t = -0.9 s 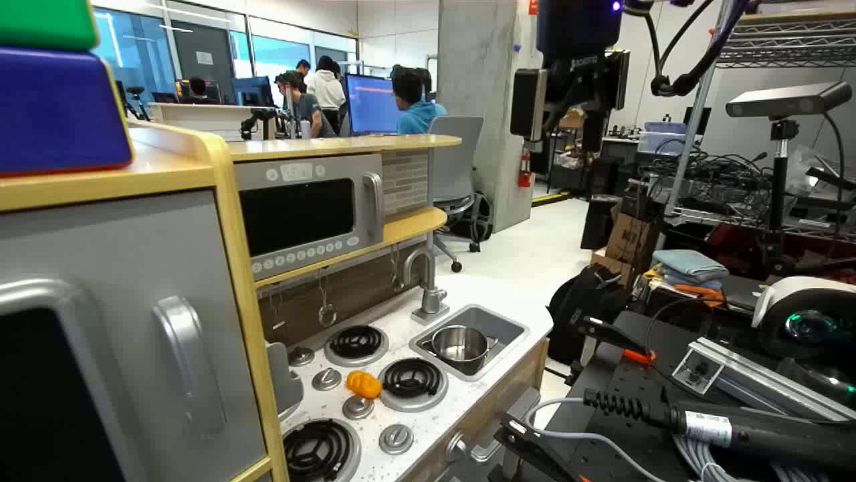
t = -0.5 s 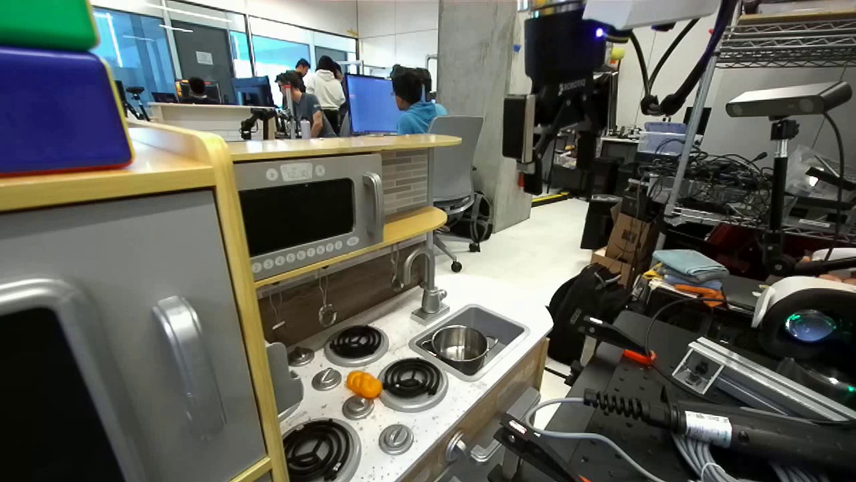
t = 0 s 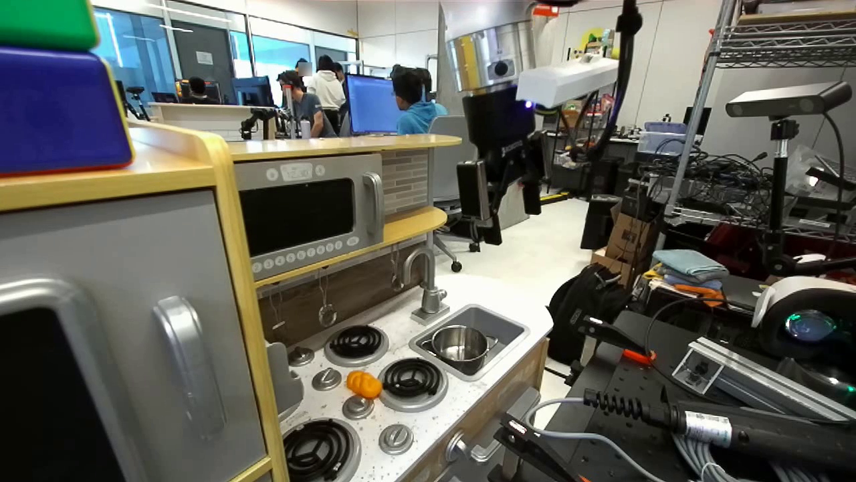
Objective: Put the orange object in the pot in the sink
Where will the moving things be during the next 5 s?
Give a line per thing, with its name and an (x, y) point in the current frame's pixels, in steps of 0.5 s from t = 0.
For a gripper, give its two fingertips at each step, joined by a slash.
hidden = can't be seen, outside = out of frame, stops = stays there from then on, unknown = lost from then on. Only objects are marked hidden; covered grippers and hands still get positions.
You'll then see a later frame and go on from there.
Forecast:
gripper: (532, 213)/(496, 241) (513, 206)/(485, 234) (491, 245)/(458, 266) (440, 267)/(409, 294) (444, 281)/(414, 309) (444, 294)/(413, 325) (427, 344)/(390, 378) (406, 357)/(365, 385) (391, 367)/(347, 393) (384, 373)/(349, 394) (376, 375)/(356, 386)

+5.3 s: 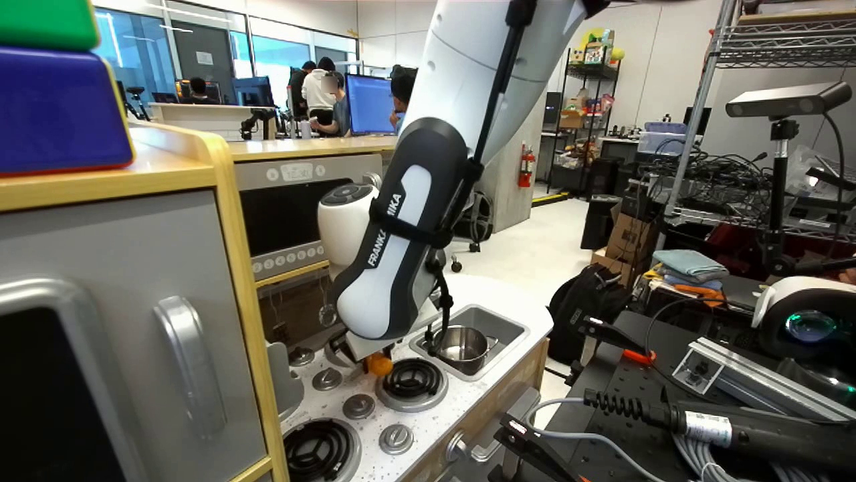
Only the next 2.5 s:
orange toy food: (376, 363) (443, 334) (466, 331) (459, 353) stops
gripper: (386, 358)/(366, 369) (459, 326)/(442, 334) (487, 328)/(470, 334) (470, 335)/(443, 345) (476, 327)/(440, 343) (478, 286)/(442, 306)

